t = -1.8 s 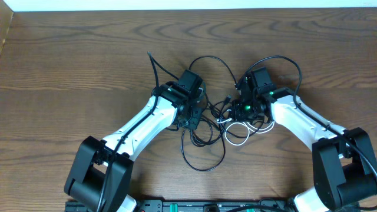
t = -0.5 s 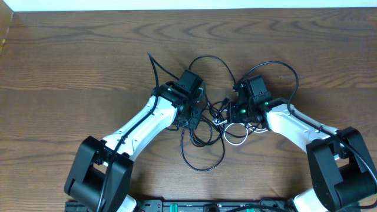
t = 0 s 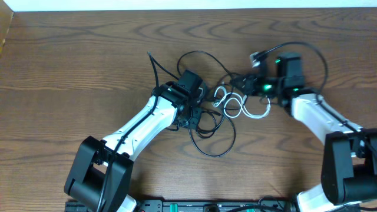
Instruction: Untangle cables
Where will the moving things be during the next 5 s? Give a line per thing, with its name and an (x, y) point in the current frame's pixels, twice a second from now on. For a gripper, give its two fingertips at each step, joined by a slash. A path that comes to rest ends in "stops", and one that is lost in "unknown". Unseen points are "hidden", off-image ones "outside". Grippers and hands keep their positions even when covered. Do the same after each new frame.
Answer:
white cable: (237, 104) (234, 104) (234, 104) (234, 104) (235, 104) (237, 105) (241, 104) (245, 103) (252, 102) (262, 102) (272, 102)
long black cable: (216, 101) (213, 102) (213, 102) (213, 102) (212, 103) (213, 104) (218, 103) (222, 102) (230, 100) (241, 97) (251, 94)
coiled black cable: (208, 119) (207, 120) (207, 120) (207, 120) (207, 121) (208, 122) (211, 121) (215, 120) (224, 118) (236, 115) (249, 112)
robot's left gripper: (190, 122)/(191, 122) (190, 122)/(191, 122) (190, 122)/(191, 122) (190, 122)/(191, 122) (190, 122)/(191, 122) (190, 122)/(191, 122) (190, 122)/(191, 122) (190, 122)/(191, 122) (190, 122)/(191, 122) (194, 119)/(195, 119) (203, 105)/(222, 108)
robot's right gripper: (231, 81)/(231, 81) (236, 86)/(238, 88) (217, 96)/(222, 95) (215, 97)/(221, 96) (217, 100)/(220, 100) (222, 107)/(222, 107) (225, 112)/(225, 112) (230, 100)/(230, 100) (272, 90)/(272, 90) (234, 84)/(234, 84) (262, 86)/(266, 87)

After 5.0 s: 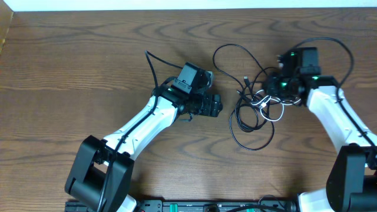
white cable: (272, 102) (272, 99) (269, 100) (257, 104) (254, 107) (252, 106) (252, 106) (254, 106) (260, 105) stops
long black cable: (251, 94) (251, 94) (249, 94) (240, 93) (234, 97) (233, 97) (232, 97) (234, 97) (238, 98) (245, 101) (244, 104)
coiled black cable: (249, 112) (249, 112) (244, 112) (227, 113) (221, 118) stops
robot's left gripper: (203, 105)/(222, 108) (225, 104)/(245, 110) (238, 115)/(239, 115) (214, 115)/(215, 115) (207, 120)/(208, 120) stops
robot's right gripper: (262, 86)/(266, 87) (272, 96)/(277, 98) (272, 96)/(276, 98) (259, 96)/(265, 97) (252, 90)/(255, 91) (232, 96)/(238, 96) (237, 91)/(244, 91) (242, 98)/(245, 97) (264, 93)/(264, 93) (294, 89)/(294, 89) (289, 68)/(292, 69)

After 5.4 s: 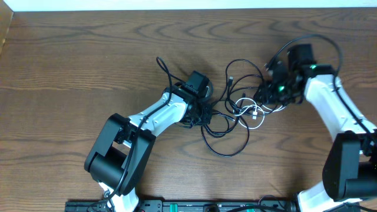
white cable: (262, 105) (262, 105) (261, 104) (260, 102) (259, 100) (262, 99) (264, 97) (270, 89) (287, 57) (331, 39) hidden
robot's right gripper: (254, 98)/(265, 99) (244, 109)/(251, 112) (246, 108)/(248, 110) (252, 92)/(252, 92) (296, 65)/(298, 66) (246, 96)/(255, 101) (239, 99)/(239, 99) (293, 69)/(293, 69) (321, 38)/(321, 38) outside outside

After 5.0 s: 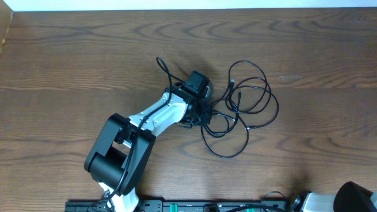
white cable: hidden (359, 77) (372, 66) (376, 65) hidden (373, 97) (368, 101) stops
long black cable: (245, 107) (245, 107) (245, 107) (245, 107) (245, 107) (245, 107) (245, 107) (221, 100) (202, 92) (232, 94) (234, 98)
coiled black cable: (221, 119) (221, 119) (221, 119) (221, 119) (221, 119) (221, 119) (221, 119) (205, 104) (195, 89) (213, 102) (213, 104)
robot's left gripper: (205, 122)/(206, 122) (205, 122)/(206, 122) (205, 122)/(206, 122) (205, 122)/(206, 122) (205, 122)/(206, 122) (205, 122)/(206, 122) (205, 122)/(206, 122) (195, 100)/(196, 100) (196, 82)/(197, 82) (202, 69)/(219, 74) (173, 99)/(194, 101)
robot's right gripper: outside outside outside outside outside outside (364, 80)/(376, 90) (304, 49)/(325, 52) (230, 77)/(247, 73) (262, 71)/(280, 73) (238, 81)/(255, 79)

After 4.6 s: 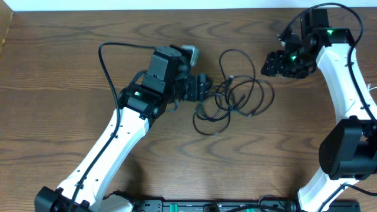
long black cable: (238, 94) (233, 99) (233, 99) (231, 98) (247, 91) (243, 117) (244, 118) (244, 118) (241, 122) (240, 122) (240, 117)
coiled black cable: (216, 105) (213, 104) (213, 104) (211, 103) (221, 75) (225, 78) (226, 80) (229, 79) (219, 87) (216, 91) (221, 87)
robot's left gripper: (191, 79)/(211, 83) (172, 103)/(193, 105) (176, 106)/(195, 108) (181, 102)/(200, 103) (182, 100)/(201, 102) (183, 96)/(202, 98) (197, 77)/(215, 75) (206, 78)/(220, 77) (205, 91)/(206, 91) (197, 81)/(197, 81) (205, 84)/(206, 84)
robot's right gripper: (262, 72)/(280, 74) (233, 83)/(249, 80) (216, 97)/(227, 91) (225, 103)/(225, 103) (231, 67)/(231, 67) (240, 56)/(240, 56) (241, 54)/(241, 54) (247, 50)/(247, 50) (288, 51)/(288, 51) (315, 60)/(318, 61) (248, 69)/(252, 69)

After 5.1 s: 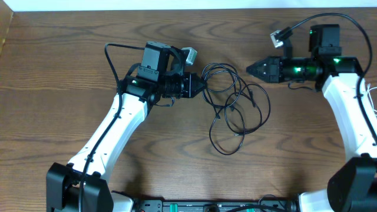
long black cable: (240, 117) (241, 118) (240, 119) (239, 120) (232, 121) (234, 116) (237, 115) (239, 114) (251, 109) (239, 110) (223, 115)
coiled black cable: (222, 86) (224, 88) (223, 88) (222, 88) (201, 98) (214, 90) (218, 92) (220, 91) (231, 89) (212, 97) (198, 103)
robot's left gripper: (205, 85)/(206, 85) (208, 86)/(209, 86) (208, 86)/(209, 86) (208, 86)/(209, 86) (181, 92)/(182, 92) (216, 82)/(217, 82) (214, 84)/(215, 84) (215, 85)/(216, 85) (215, 85)/(216, 85) (185, 100)/(186, 100) (177, 92)/(178, 92)
robot's right gripper: (246, 69)/(250, 69) (232, 68)/(236, 66) (230, 71)/(234, 69) (228, 75)/(228, 75) (281, 64)/(281, 64) (241, 82)/(242, 82) (232, 83)/(232, 83) (221, 86)/(225, 83) (246, 79)/(248, 79) (299, 83)/(299, 83) (259, 82)/(273, 84)

